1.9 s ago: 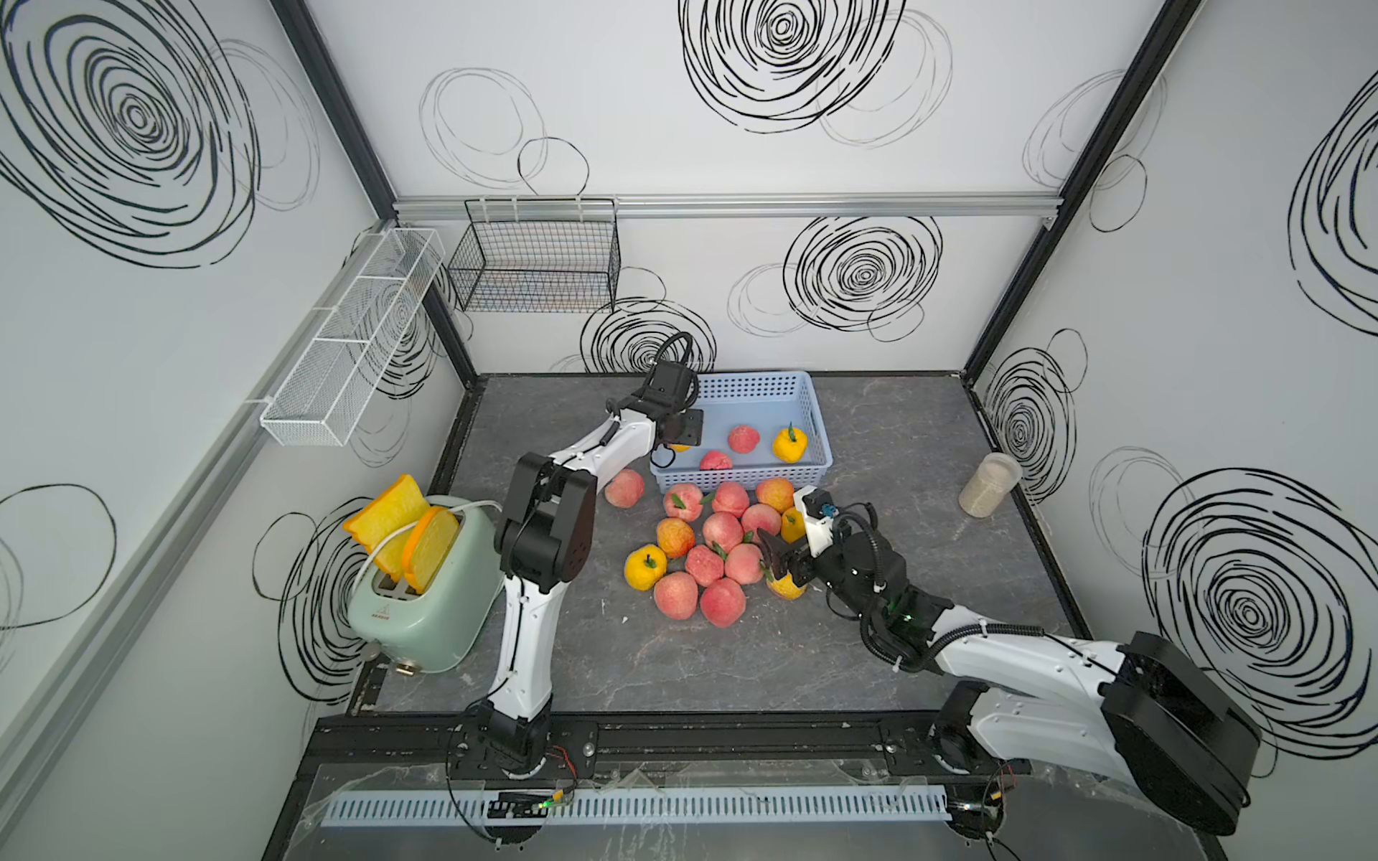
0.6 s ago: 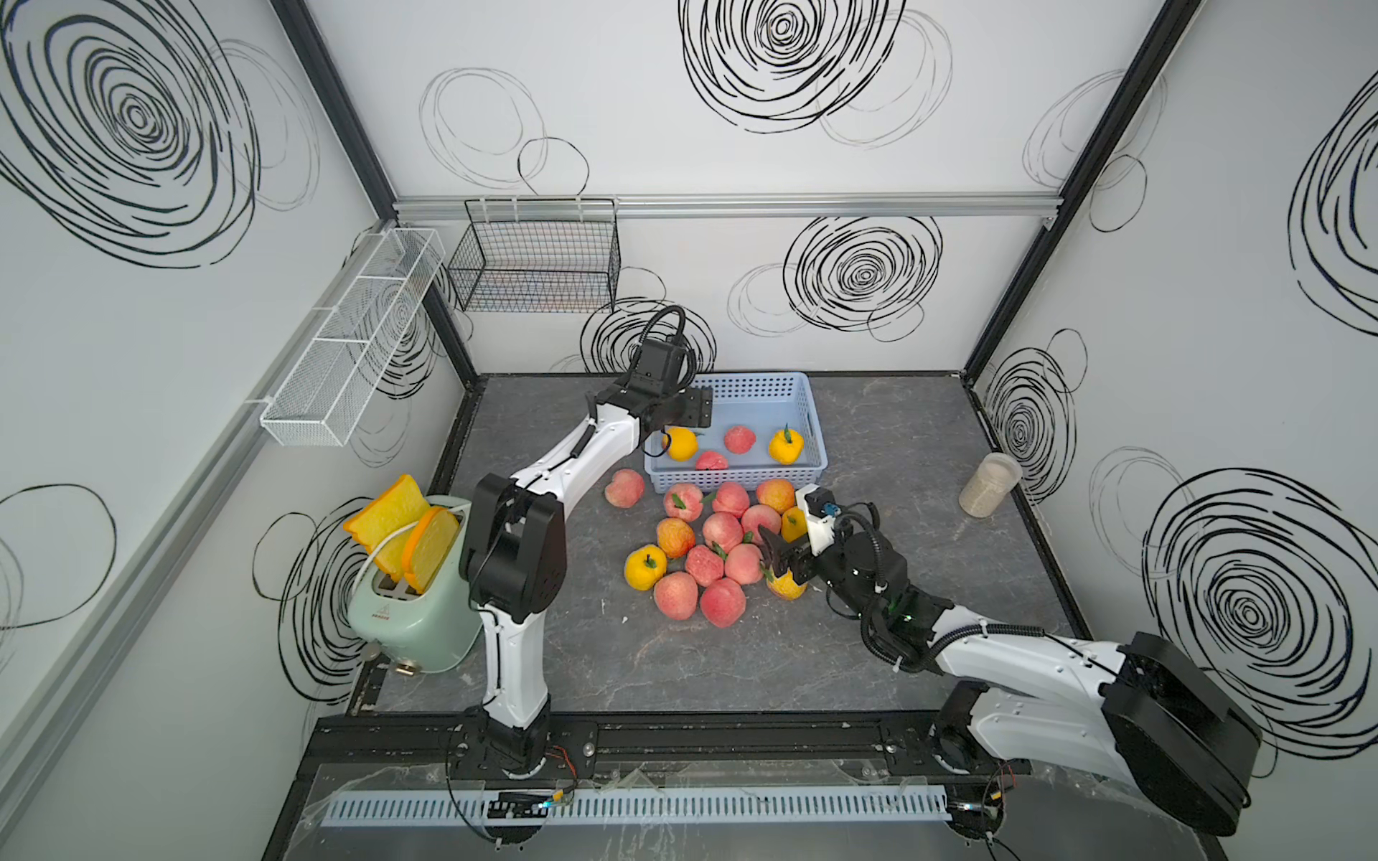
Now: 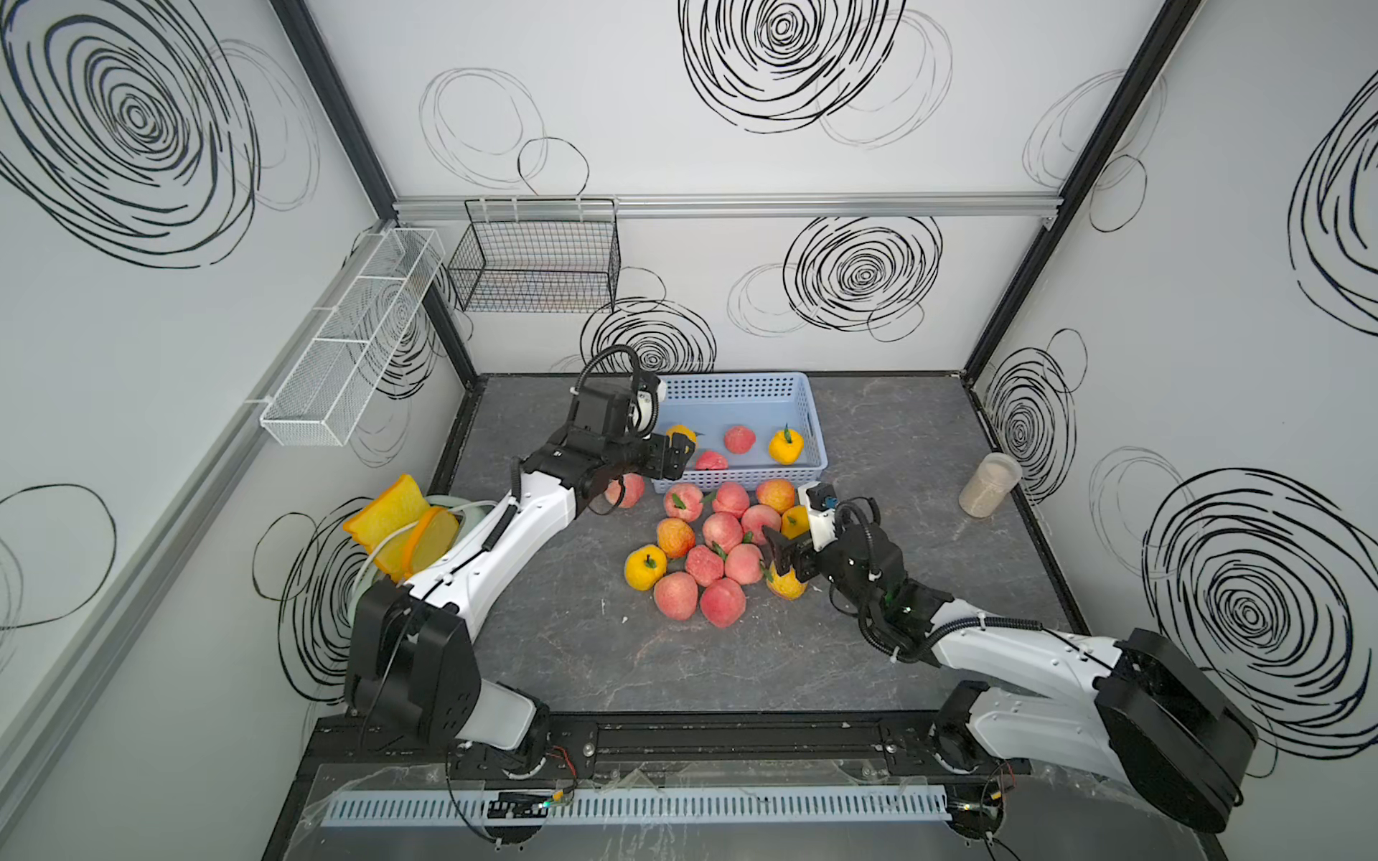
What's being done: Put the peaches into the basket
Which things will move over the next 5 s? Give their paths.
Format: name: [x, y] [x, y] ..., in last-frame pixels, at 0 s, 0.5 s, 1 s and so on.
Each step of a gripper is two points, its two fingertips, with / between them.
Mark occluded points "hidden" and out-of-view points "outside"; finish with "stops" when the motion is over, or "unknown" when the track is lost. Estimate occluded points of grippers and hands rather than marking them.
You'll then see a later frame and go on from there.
yellow peach: [797, 523] [797, 525] [798, 527] [803, 516] [808, 475] [803, 444] [760, 439] [752, 448] stops
left gripper: [687, 439]/[680, 474] [685, 463]/[665, 499] [689, 466]/[668, 499] [690, 466]/[669, 499] [687, 461]/[667, 496] [680, 456]/[661, 491] [667, 447]/[650, 481] [665, 446]/[648, 480] [665, 446]/[648, 480] [660, 450]/[646, 484] [651, 458]/[642, 489]
right gripper: [764, 530]/[779, 573] [795, 506]/[807, 540] [793, 507]/[804, 533] [794, 497]/[805, 519] [800, 457]/[810, 478] [794, 427]/[805, 448] [750, 424]/[760, 446] [741, 435]/[748, 455] [741, 437]/[747, 458] [753, 469]/[765, 498] [765, 526]/[787, 565]

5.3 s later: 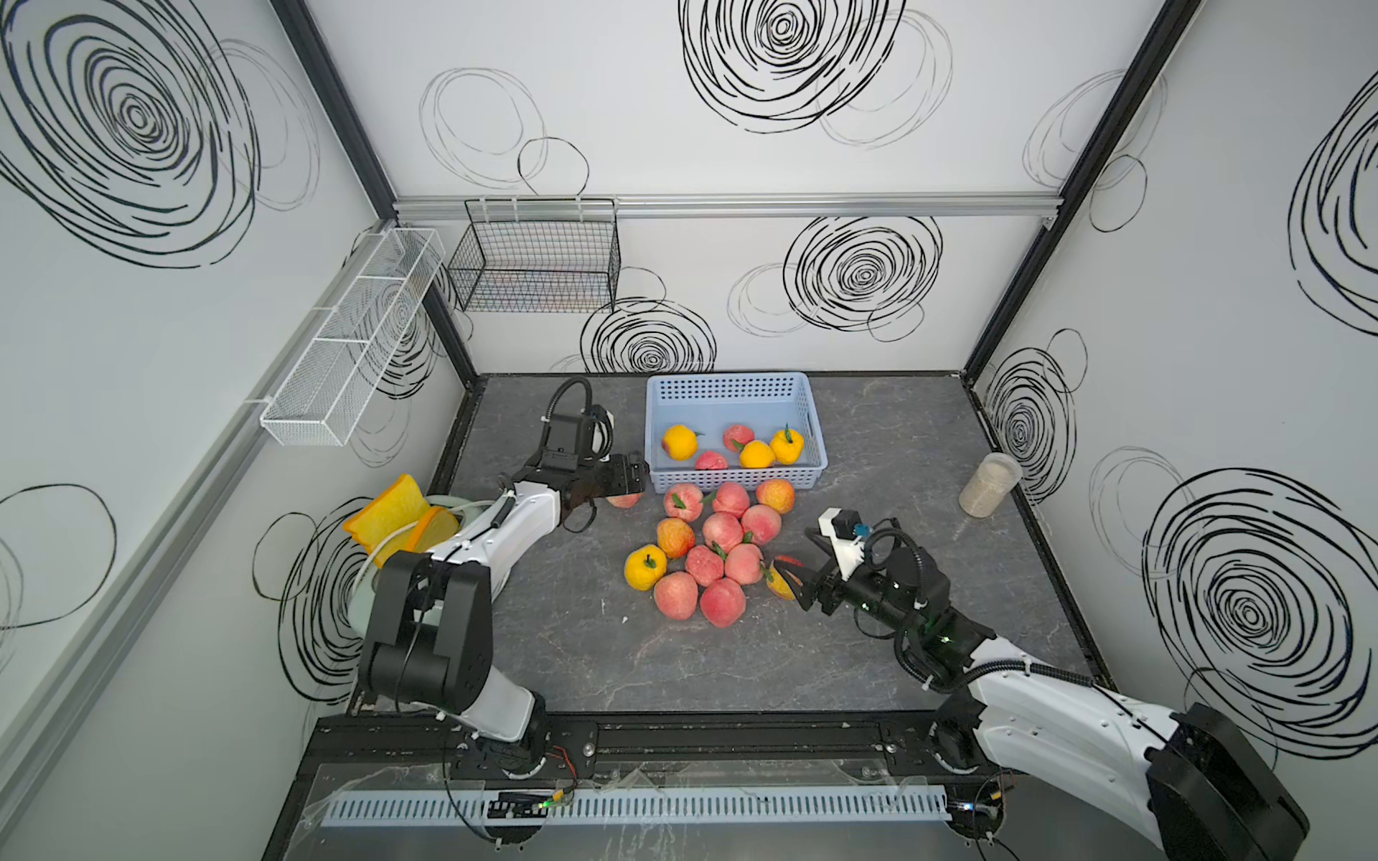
pink peach: [624, 489] [621, 489] [618, 490] [615, 486] [620, 458] [650, 426] hidden hidden hidden hidden hidden
left gripper: [646, 463]/[640, 493] [638, 465]/[635, 494] [631, 467]/[630, 496] [623, 465]/[625, 494] [630, 439]/[632, 472] [670, 412]/[678, 438] [687, 413]/[709, 422] [686, 414]/[712, 420] [681, 417]/[709, 424] [677, 427]/[707, 433] [681, 430]/[710, 436]

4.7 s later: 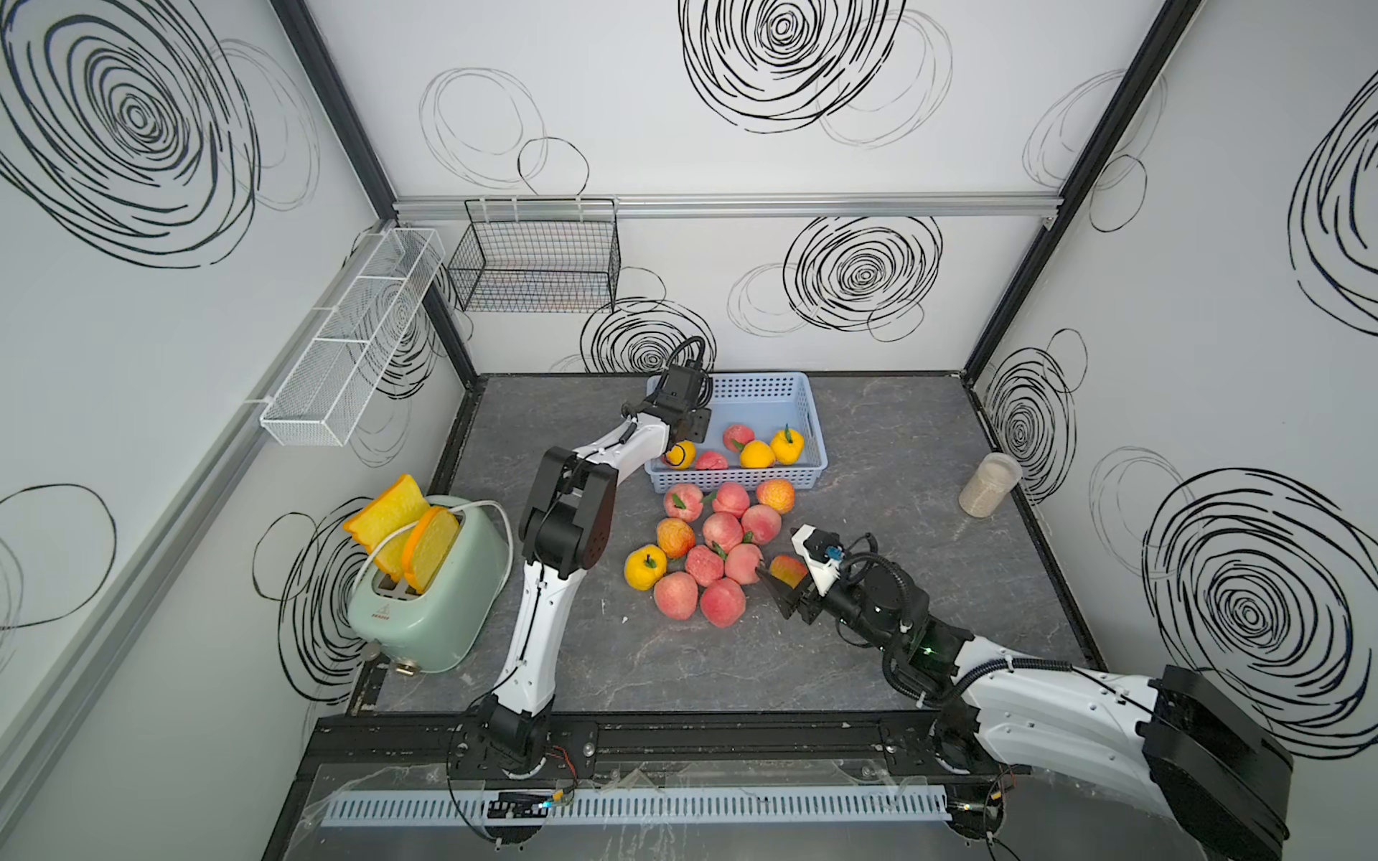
red and yellow peach: [788, 577] [788, 577] [788, 577] [788, 577] [788, 577] [788, 577] [787, 577] [794, 561] [808, 492] [793, 438] [783, 400]
left gripper: [676, 430]/[706, 437] [684, 429]/[711, 436] [696, 442]/[705, 460] [721, 496]/[700, 528] [734, 527]/[708, 557] [734, 527]/[708, 557] [733, 527]/[707, 557] [732, 527]/[706, 557] stops
right gripper: [760, 568]/[786, 616] [760, 567]/[786, 613] [770, 548]/[794, 594] [787, 538]/[810, 574] [787, 554]/[806, 576] [783, 559]/[797, 576] [779, 561]/[792, 578] [787, 547]/[799, 564] [802, 482]/[814, 501] [790, 429]/[796, 450] [779, 393]/[781, 414]

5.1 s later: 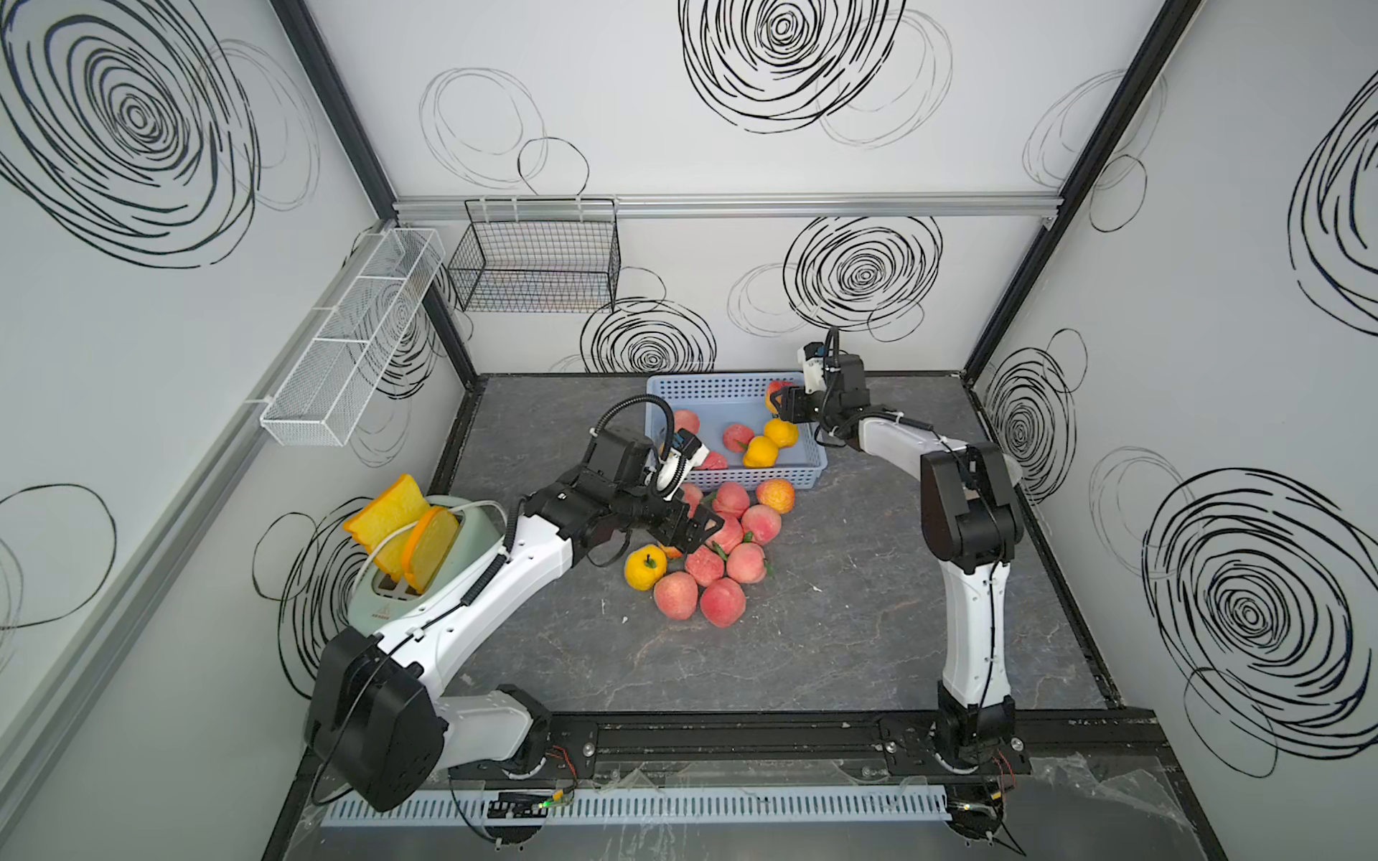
left gripper: [723, 519]/[698, 549] [721, 517]/[695, 547] [721, 517]/[695, 547] [721, 517]/[695, 547] [719, 514]/[693, 545] [708, 502]/[689, 534] [673, 525]/[665, 559] [668, 539]/[659, 572] [663, 546]/[655, 581] [659, 545]/[652, 580] [661, 506]/[655, 542]
right gripper: [777, 392]/[779, 413] [762, 398]/[767, 422] [754, 418]/[758, 441] [751, 415]/[758, 441] [767, 407]/[771, 435] [792, 512]/[810, 553] [767, 581]/[800, 625] [746, 609]/[787, 647] stops

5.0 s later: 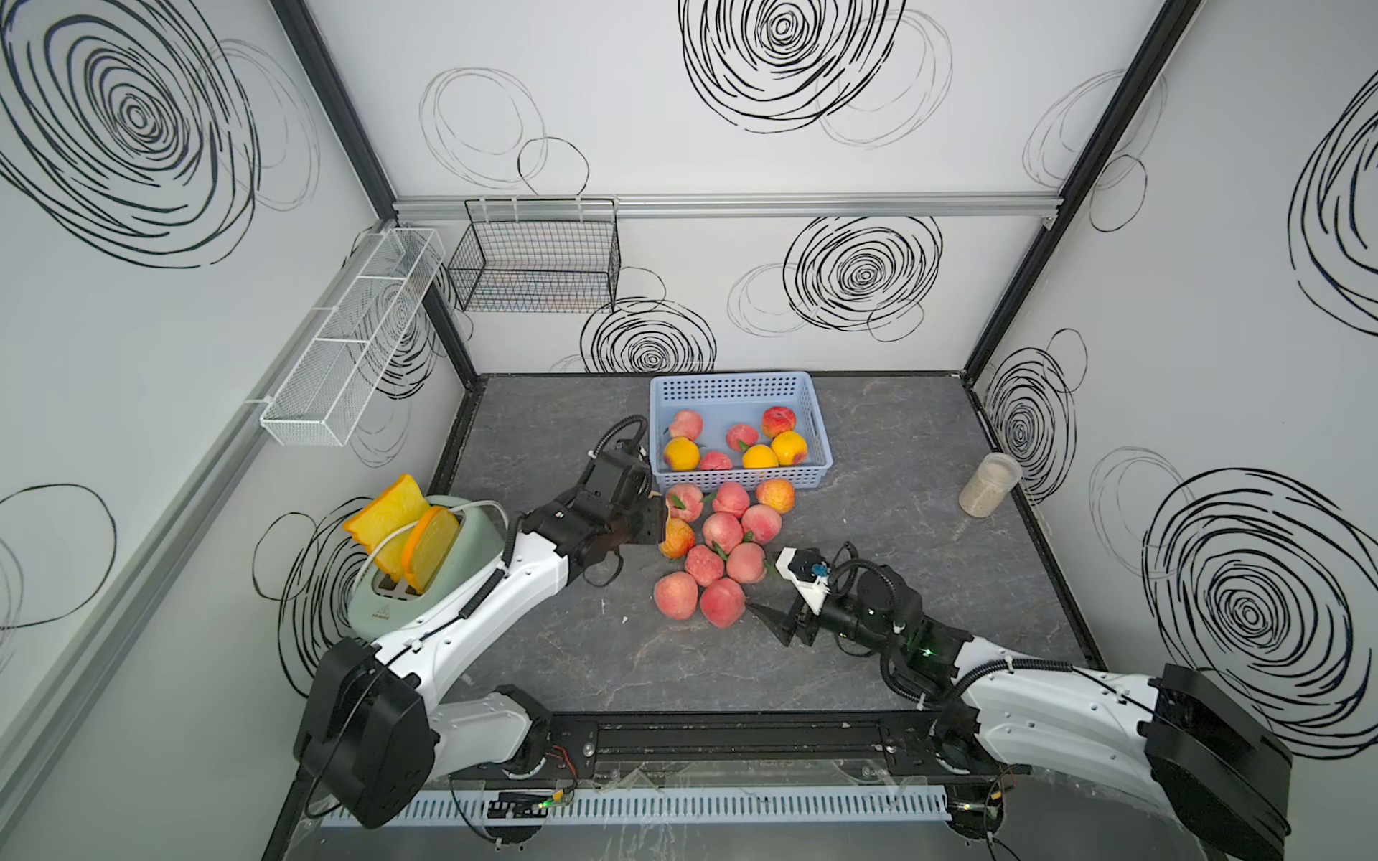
left gripper: [661, 506]/[655, 542] [710, 413]/[715, 448] [717, 426]/[736, 441] [706, 433]/[732, 443] [702, 438]/[730, 449] [703, 443]/[732, 451] [713, 445]/[726, 456] [734, 483]/[710, 514] [742, 545]/[708, 575] stops
right gripper: [747, 605]/[786, 641] [760, 583]/[792, 629] [762, 581]/[792, 626] [762, 583]/[792, 629] [762, 583]/[792, 629] [762, 582]/[792, 628] [770, 565]/[798, 612] [798, 514]/[818, 559] [792, 504]/[814, 535] [780, 496]/[801, 522] [771, 491]/[790, 512]

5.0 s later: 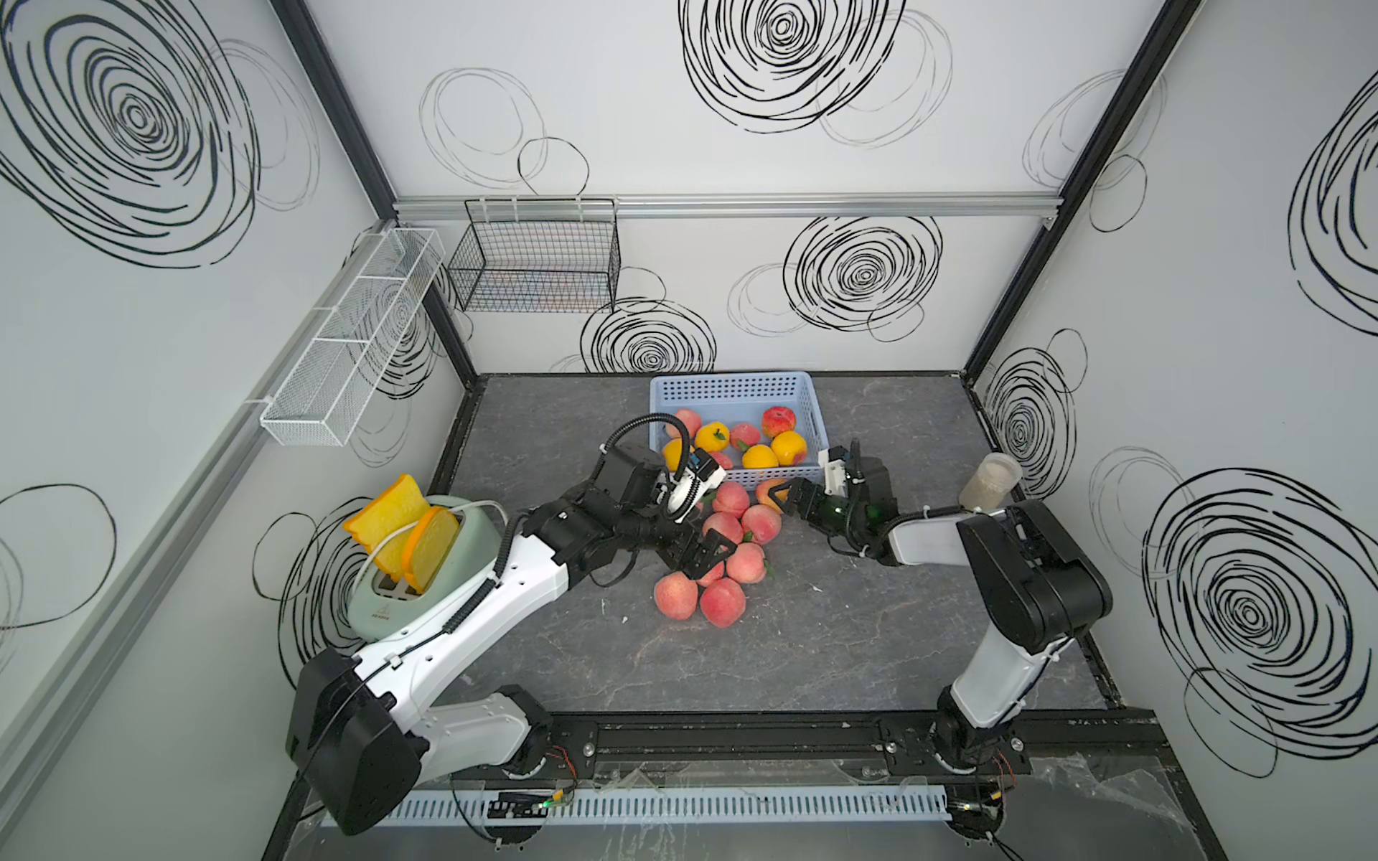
orange peach: [775, 495] [775, 495] [779, 495] [789, 495] [800, 472] [806, 434] [790, 399] [782, 386] [782, 390] [782, 399] [782, 401]
right gripper: [771, 491]/[790, 512] [773, 489]/[788, 510] [773, 489]/[788, 510] [782, 486]/[797, 509] [792, 462]/[807, 487] [798, 426]/[812, 452] [780, 394]/[791, 420] [768, 383]/[779, 409] [767, 383]/[775, 412] [770, 384]/[778, 415] [784, 391]/[793, 423]

